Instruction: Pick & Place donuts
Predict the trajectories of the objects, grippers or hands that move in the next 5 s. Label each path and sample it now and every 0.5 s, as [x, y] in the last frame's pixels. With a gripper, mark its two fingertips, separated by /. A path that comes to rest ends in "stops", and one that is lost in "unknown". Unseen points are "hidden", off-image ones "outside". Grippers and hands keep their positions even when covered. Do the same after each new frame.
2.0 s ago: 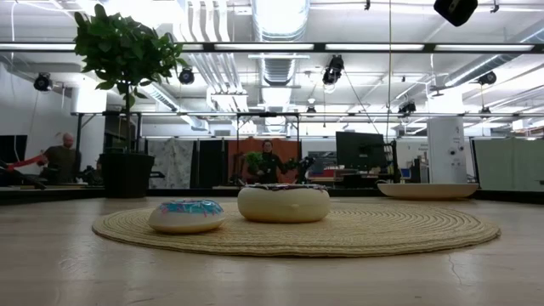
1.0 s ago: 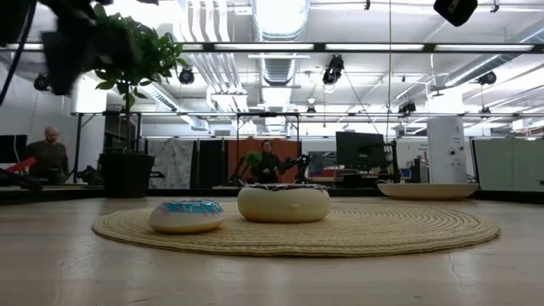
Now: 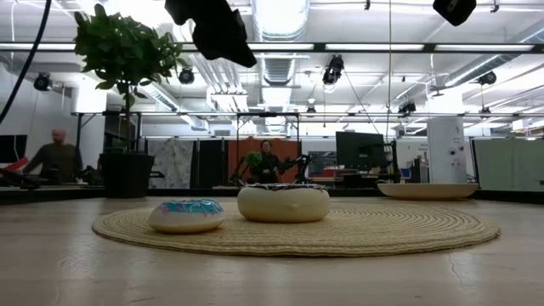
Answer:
robot's left gripper: [252, 60]/[242, 38] [272, 46]/[270, 27] [295, 62]/[290, 44] [292, 110]/[284, 94] [285, 134]/[274, 120] [280, 150]/[268, 138] [287, 135]/[278, 121] [297, 142]/[288, 132] [284, 155]/[271, 145] [282, 185]/[270, 182] [279, 202]/[269, 205]

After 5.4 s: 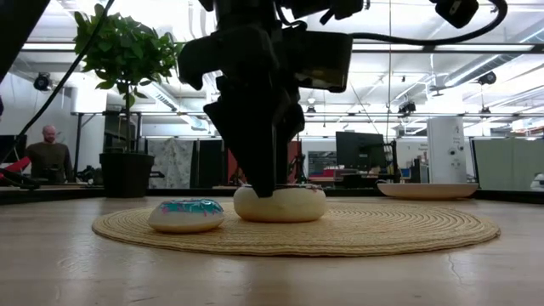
large chocolate-frosted donut: [280, 203] [280, 203] [281, 194] [282, 182] [250, 169] [220, 143] [175, 103] [102, 39] [24, 27] hidden hidden
robot's left gripper: [276, 197]/[266, 199] [274, 204]/[264, 208] [268, 211]/[259, 216] [277, 190]/[269, 192] [245, 176]/[233, 176] [213, 148]/[197, 139] [168, 111]/[145, 96] [92, 46]/[45, 13] outside outside outside

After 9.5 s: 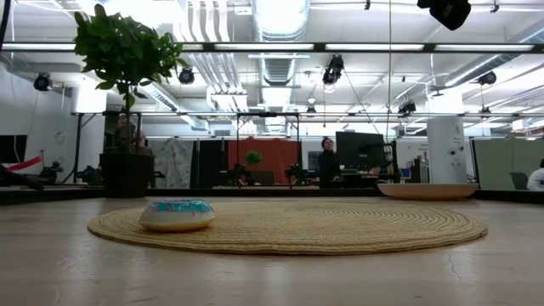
robot's left gripper: outside outside [151, 69]/[119, 41] [244, 36]/[225, 3] [243, 38]/[224, 2] [193, 67]/[148, 28] [197, 127]/[169, 108] [190, 137]/[158, 116] [195, 143]/[157, 132] [199, 156]/[164, 150] [220, 169]/[186, 167]
robot's right gripper: [419, 4]/[419, 4] [419, 4]/[419, 4] [420, 5]/[420, 5] [421, 4]/[421, 4] [421, 4]/[421, 4] [421, 5]/[421, 5] [421, 6]/[421, 6] [422, 20]/[422, 20] stops

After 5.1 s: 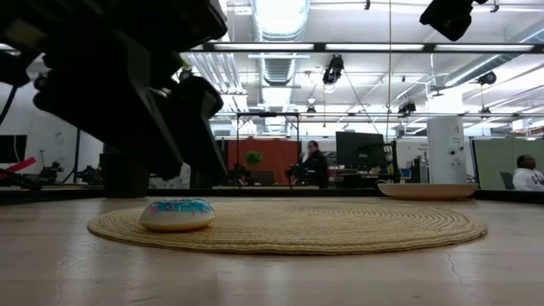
small blue-frosted donut: [177, 215] [177, 215] [174, 215] [171, 216] [171, 216] [170, 216] [171, 216] [174, 214] [173, 215] [205, 188] [245, 154]
robot's left gripper: [220, 177]/[186, 177] [209, 195]/[172, 202] [190, 207]/[149, 215] [180, 210]/[137, 219] [178, 211]/[135, 220] [177, 212]/[138, 220] [177, 210]/[147, 215] [179, 209]/[148, 214] [177, 210]/[146, 214] [178, 210]/[153, 213] [224, 166]/[207, 163]

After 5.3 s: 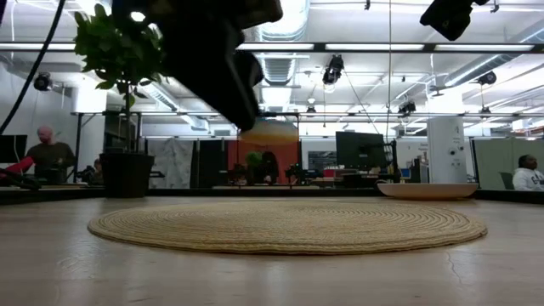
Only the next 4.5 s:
small blue-frosted donut: [269, 133] [305, 106] [331, 77] [342, 45] [348, 25] [348, 22] [347, 20] [349, 14] [353, 9] [354, 7]
robot's left gripper: [262, 134]/[254, 130] [304, 105]/[307, 99] [321, 77]/[326, 71] [332, 45]/[339, 37] [330, 39]/[337, 30] [331, 33]/[338, 24] [331, 30]/[339, 20] [335, 20]/[342, 9] [338, 16]/[346, 5] [340, 13]/[348, 1]
robot's right gripper: [422, 22]/[422, 22] [422, 22]/[422, 22] [422, 21]/[422, 21] [404, 11]/[403, 14] [380, 21]/[374, 38] [367, 7]/[360, 32] [362, 2]/[355, 27] [362, 2]/[354, 27] outside/[352, 24] outside/[352, 23]

